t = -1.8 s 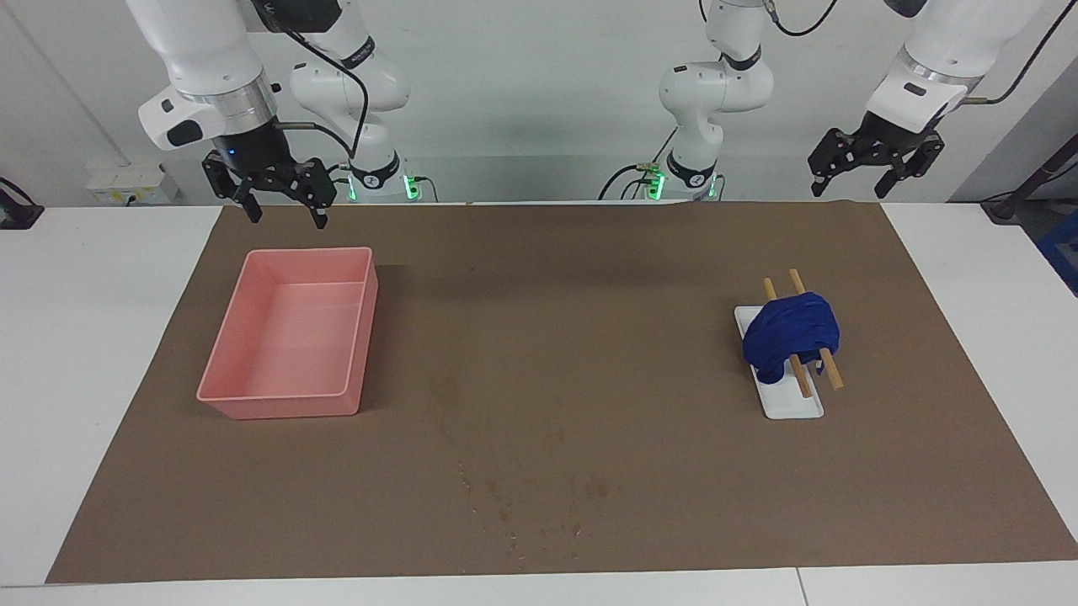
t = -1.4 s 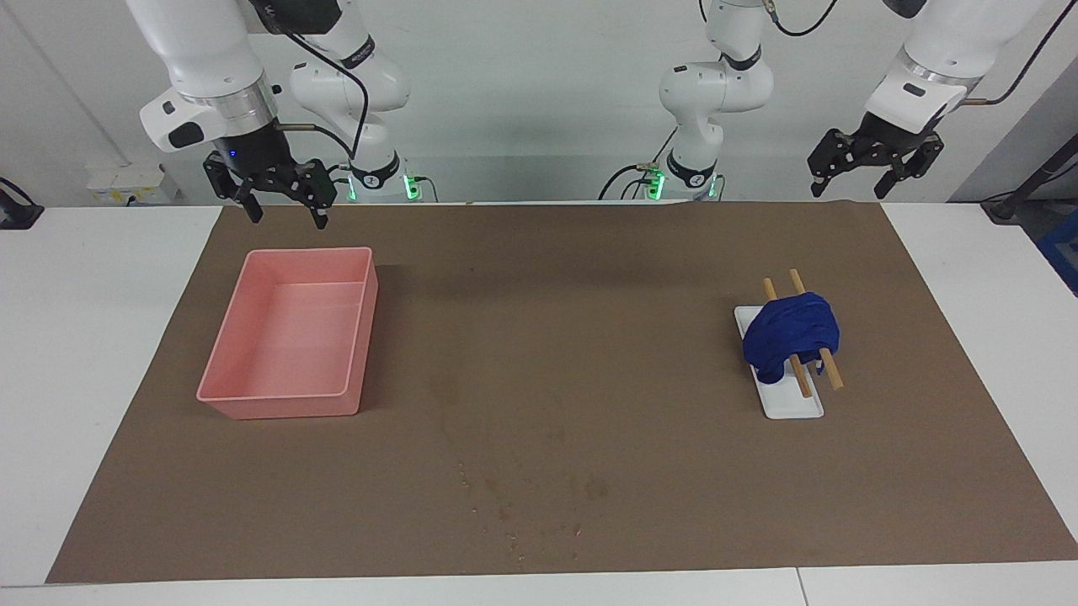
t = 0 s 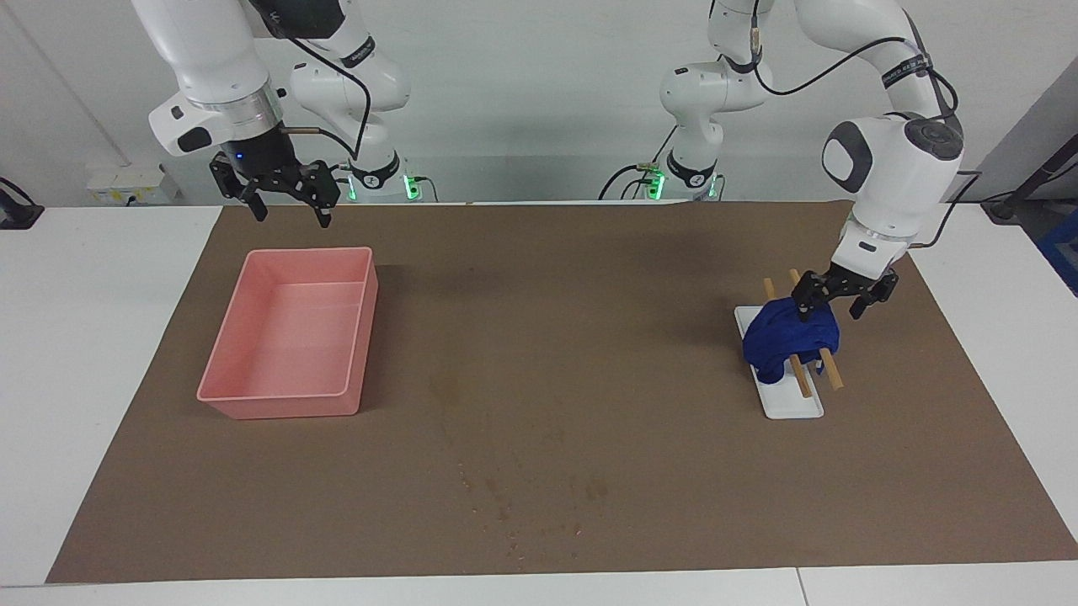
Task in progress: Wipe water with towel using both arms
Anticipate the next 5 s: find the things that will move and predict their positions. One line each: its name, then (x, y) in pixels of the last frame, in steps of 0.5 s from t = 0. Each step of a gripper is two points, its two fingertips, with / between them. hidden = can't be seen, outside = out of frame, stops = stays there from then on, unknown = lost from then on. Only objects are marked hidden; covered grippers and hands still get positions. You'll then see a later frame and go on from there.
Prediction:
blue towel: (790, 333) (790, 333) (789, 333) (791, 331) (776, 311) (737, 287) (668, 268) (609, 247) (564, 236) (552, 222) (550, 218)
robot's left gripper: (806, 317)/(855, 314) (804, 320)/(846, 317) (815, 322)/(828, 321) (823, 319)/(827, 319) (819, 296)/(823, 295) (762, 267)/(763, 265) (694, 241)/(693, 238) (628, 217)/(627, 214) (582, 208)/(582, 204) (571, 188)/(570, 185) (564, 184)/(564, 180)
robot's right gripper: (264, 217)/(324, 223) (264, 216)/(324, 223) (264, 217)/(324, 223) (264, 217)/(324, 223) (264, 216)/(324, 223) (266, 216)/(325, 222) (289, 213)/(347, 220) (390, 194)/(423, 214) (499, 185)/(505, 217) (529, 193)/(531, 229) (543, 193)/(549, 229)

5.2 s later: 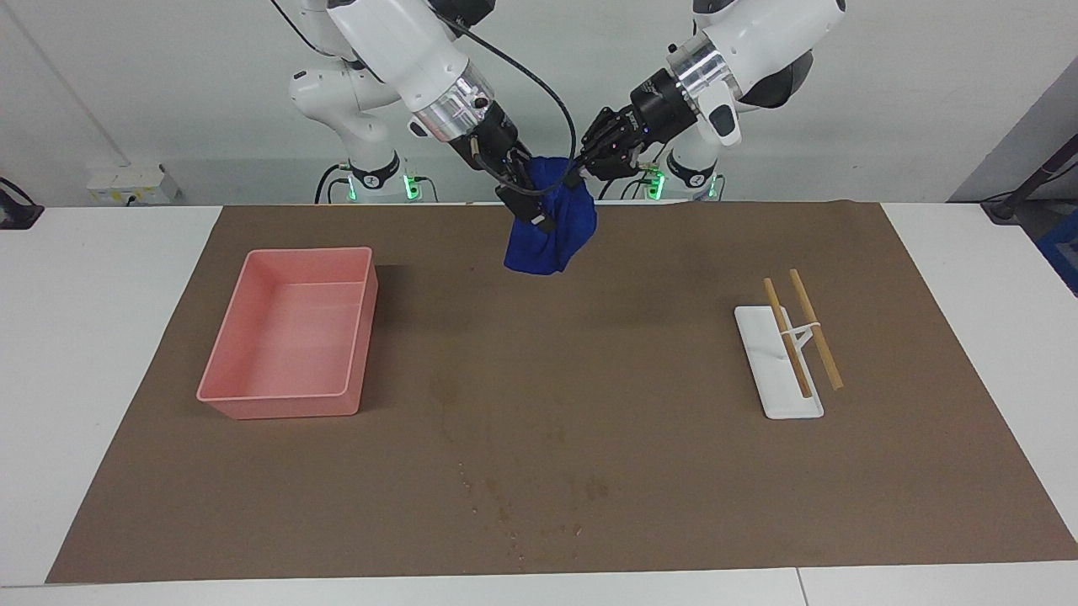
blue towel: (551, 217) (554, 212) (544, 216) (528, 236) (503, 315) (478, 385) (453, 410) (445, 409) (449, 387) (451, 363) (451, 341)
robot's left gripper: (565, 182)/(564, 179) (565, 180)/(564, 177) (565, 182)/(563, 174) (605, 211)/(597, 179) (665, 237)/(675, 217) (725, 229)/(766, 219) (785, 219)/(841, 216) (787, 232)/(846, 233) (791, 217)/(849, 217) stops
robot's right gripper: (544, 196)/(550, 229) (550, 210)/(553, 221) (542, 214)/(545, 220) (521, 230)/(525, 234) (485, 298)/(490, 301) (474, 388)/(480, 390) (434, 422)/(441, 424) (436, 411)/(442, 414) (437, 383)/(444, 386) (439, 360)/(445, 362) (438, 335)/(444, 337)

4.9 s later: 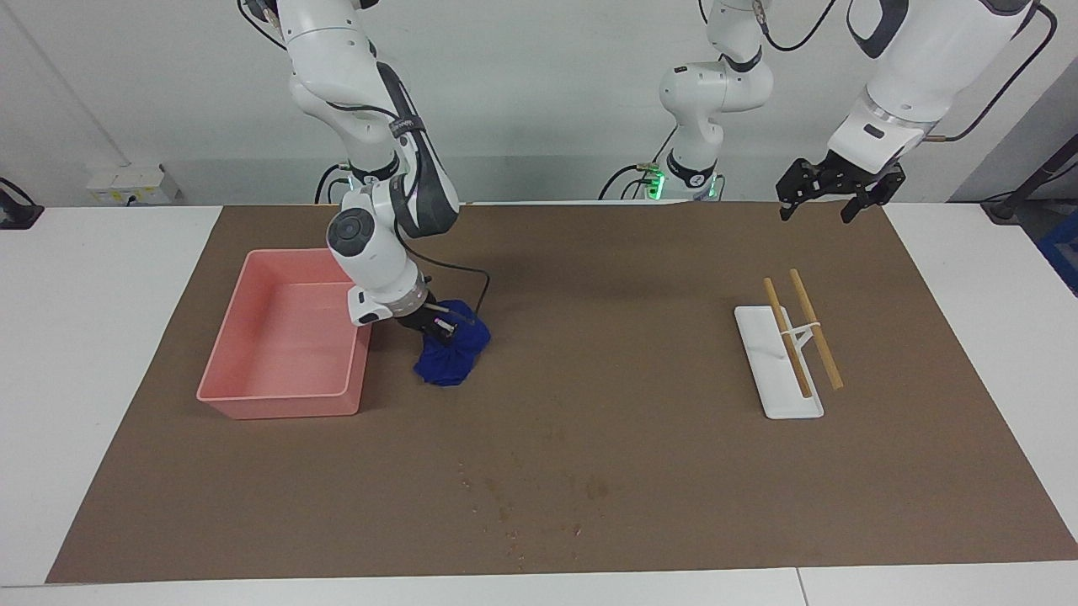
blue towel: (451, 343) (448, 329) (437, 312) (443, 317) (445, 331) (444, 377) (451, 409) (440, 375) (389, 320) (332, 305) (302, 303)
robot's right gripper: (439, 340)/(445, 343) (436, 326)/(442, 328) (423, 302)/(430, 304) (429, 297)/(436, 299) (436, 335)/(442, 337) (437, 384)/(443, 386) (440, 415)/(447, 417) (429, 381)/(436, 383) (374, 323)/(382, 325) (297, 292)/(305, 294) (290, 308)/(298, 309)

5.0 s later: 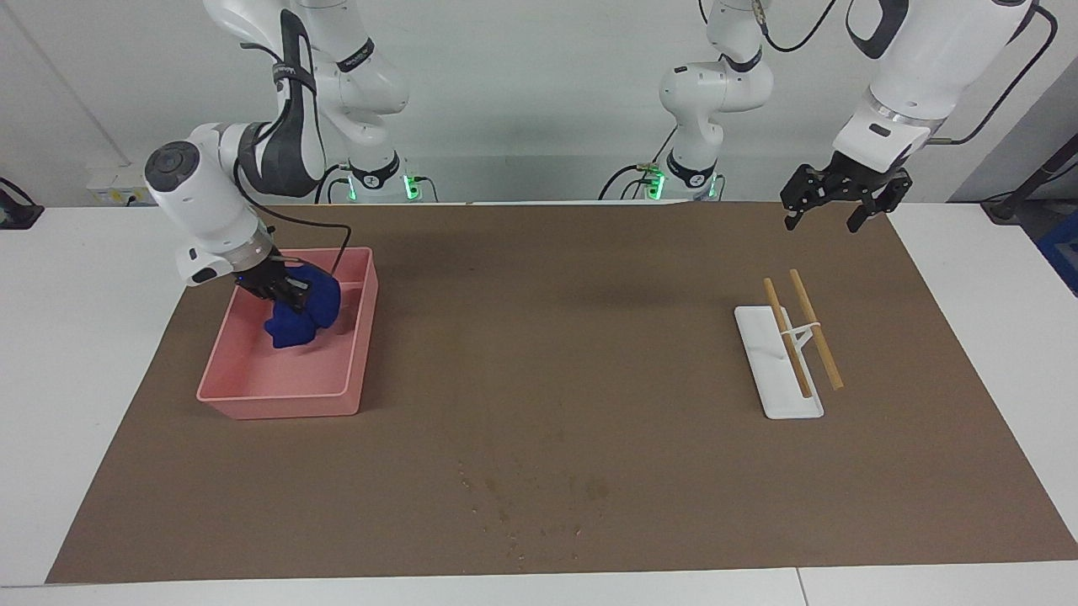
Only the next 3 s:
blue towel: (303, 305) (317, 322) stops
robot's right gripper: (291, 309)/(300, 310) (274, 293)/(316, 300) (258, 262)/(315, 265) (239, 222)/(302, 225) (242, 213)/(304, 216) stops

